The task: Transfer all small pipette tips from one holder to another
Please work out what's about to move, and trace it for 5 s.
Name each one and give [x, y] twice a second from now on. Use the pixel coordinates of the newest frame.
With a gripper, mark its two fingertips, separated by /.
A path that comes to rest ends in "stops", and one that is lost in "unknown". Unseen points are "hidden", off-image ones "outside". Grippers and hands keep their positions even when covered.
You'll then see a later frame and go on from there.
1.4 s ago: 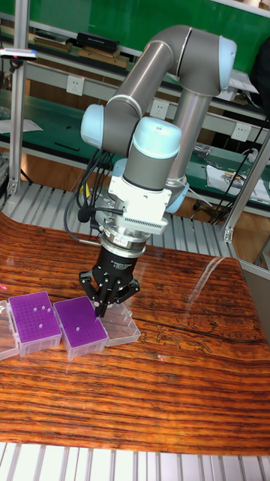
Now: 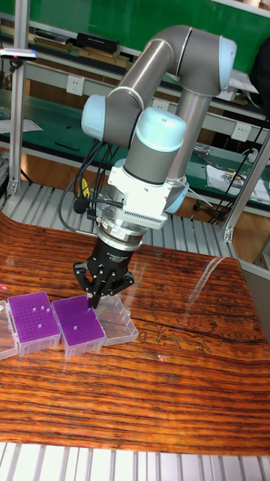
small clear pipette tip: [89, 310] [78, 309] [66, 309] [57, 311] [50, 315] [43, 319] [41, 317] [41, 317] [42, 316] [43, 315] [44, 314]
black two-finger gripper: [90, 307]/[95, 308] [79, 307]/[83, 307] [67, 306]/[72, 307] [58, 308]/[63, 308] [51, 311]/[56, 312] [44, 315]/[49, 315] [42, 313]/[47, 314] [41, 313]/[46, 313] [42, 312]/[47, 312] [44, 311]/[49, 311] [45, 309]/[50, 309]

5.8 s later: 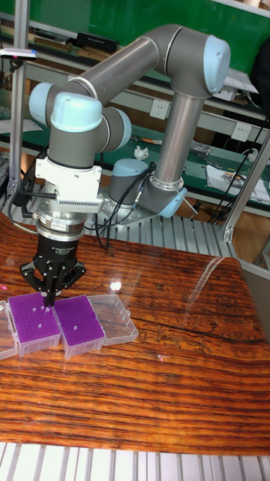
small clear pipette tip: [46, 311] [46, 312] [46, 313] [46, 314] [43, 315] [41, 316] stops
black two-finger gripper: [46, 306]/[51, 306] [47, 308]/[52, 308] [47, 309]/[52, 309] [47, 311]/[52, 311] [43, 312]/[49, 312] [40, 311]/[46, 311] [38, 309]/[44, 309] [42, 308]/[48, 308] [53, 307]/[59, 308] [59, 310]/[66, 310] [65, 315]/[73, 315]

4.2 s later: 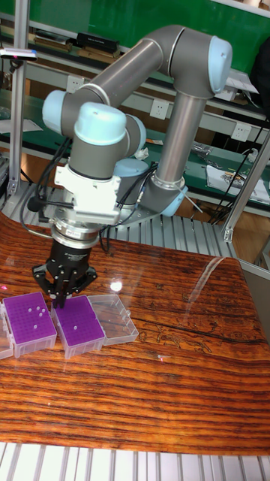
black two-finger gripper: [55, 307]/[62, 308] [61, 312]/[69, 312] [68, 316]/[76, 317] [71, 319]/[79, 320] [70, 320]/[77, 320] [69, 320]/[74, 321] [70, 322]/[75, 323] [71, 325]/[78, 325] [72, 328]/[80, 328] stops

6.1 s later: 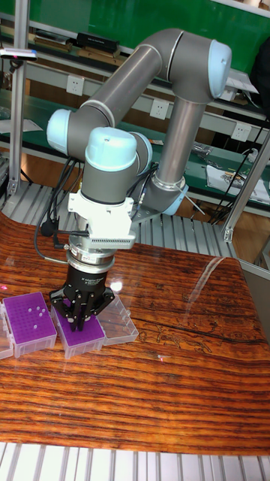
small clear pipette tip: [75, 328] hidden hidden hidden hidden hidden [73, 320] [66, 317] [55, 313] [45, 315] [36, 318]
black two-finger gripper: [73, 331]/[80, 331] [74, 332]/[79, 332] [74, 332]/[79, 332] [73, 330]/[78, 331] [72, 329]/[77, 329] [72, 324]/[77, 325] [72, 320]/[77, 320] [66, 315]/[71, 316] [55, 311]/[60, 311] [45, 312]/[50, 313] [36, 315]/[41, 315]

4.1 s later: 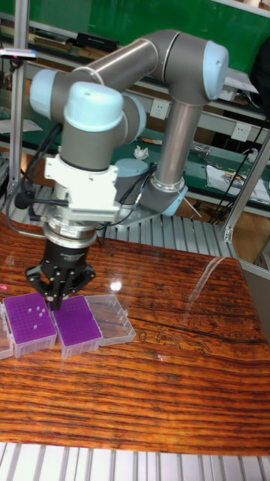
small clear pipette tip: [53, 312] [43, 316] [36, 318] [32, 319] [29, 320] [30, 322] [31, 324] [32, 325] stops
black two-finger gripper: [53, 310]/[58, 310] [43, 313]/[48, 313] [36, 315]/[41, 315] [32, 316]/[37, 315] [29, 317]/[34, 316] [29, 321]/[35, 320] [30, 323]/[36, 322] [32, 325]/[37, 324] [32, 326]/[38, 325] [31, 326]/[39, 324] [30, 325]/[39, 324]

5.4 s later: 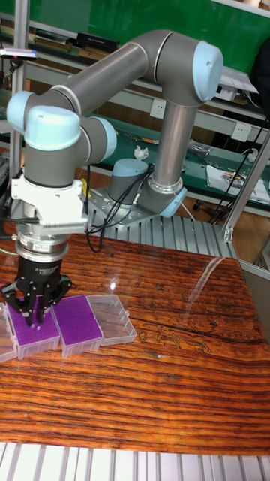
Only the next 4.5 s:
black two-finger gripper: [29, 325]/[40, 323] [47, 331]/[57, 329] [79, 337]/[88, 335] [115, 343]/[123, 341] [148, 348]/[154, 346] [168, 351]/[175, 348] [181, 352]/[188, 349] [183, 353]/[190, 348] [184, 353]/[192, 347] [183, 351]/[191, 345]

